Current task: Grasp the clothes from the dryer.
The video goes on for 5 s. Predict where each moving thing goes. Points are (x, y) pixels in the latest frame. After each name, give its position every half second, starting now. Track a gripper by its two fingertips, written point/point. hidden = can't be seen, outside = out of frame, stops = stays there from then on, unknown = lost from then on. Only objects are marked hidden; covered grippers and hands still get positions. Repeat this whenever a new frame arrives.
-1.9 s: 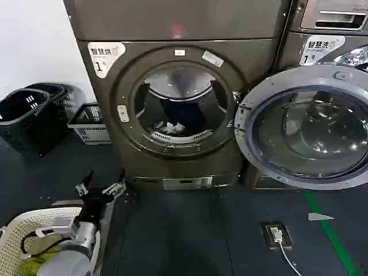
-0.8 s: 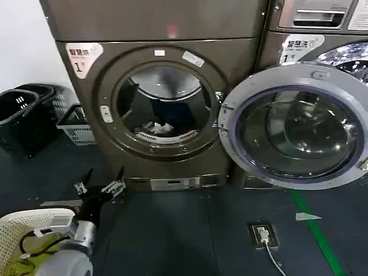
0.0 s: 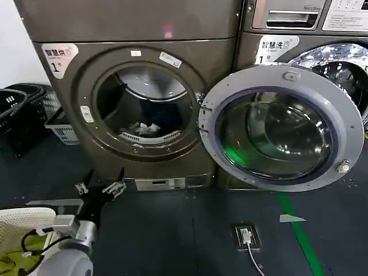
light grey garment: (141, 129) (137, 129) (136, 132) (134, 137) (133, 142) (131, 149) (129, 158) stops
robot's left gripper: (91, 170)/(116, 169) (93, 170)/(117, 168) (93, 169)/(117, 168) (97, 169)/(121, 168) (98, 169)/(121, 167) (98, 169)/(122, 167) (98, 169)/(122, 168) (101, 164)/(124, 163) (115, 145)/(135, 144) (130, 125)/(148, 125) (137, 115)/(153, 116)

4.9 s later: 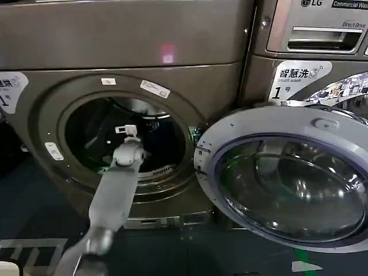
light grey garment: (129, 159) (129, 159) (129, 159) (129, 159) (129, 159) (129, 159) (130, 159) (132, 159) (147, 155) (160, 151) (151, 143)
robot's left gripper: (136, 116)/(152, 117) (146, 118)/(161, 122) (156, 129)/(165, 140) (150, 138)/(152, 152) (138, 143)/(135, 158) (134, 152)/(132, 166) (134, 162)/(134, 162) (136, 162)/(136, 162) (153, 152)/(153, 152) (165, 137)/(165, 137) (155, 115)/(155, 115)

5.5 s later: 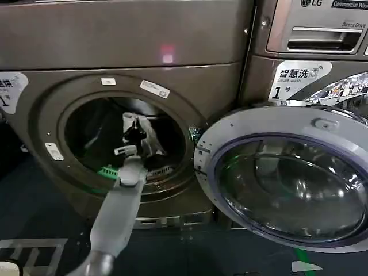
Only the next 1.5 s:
robot's left gripper: (134, 119)/(134, 119) (129, 126)/(129, 126) (132, 122)/(132, 122) unknown

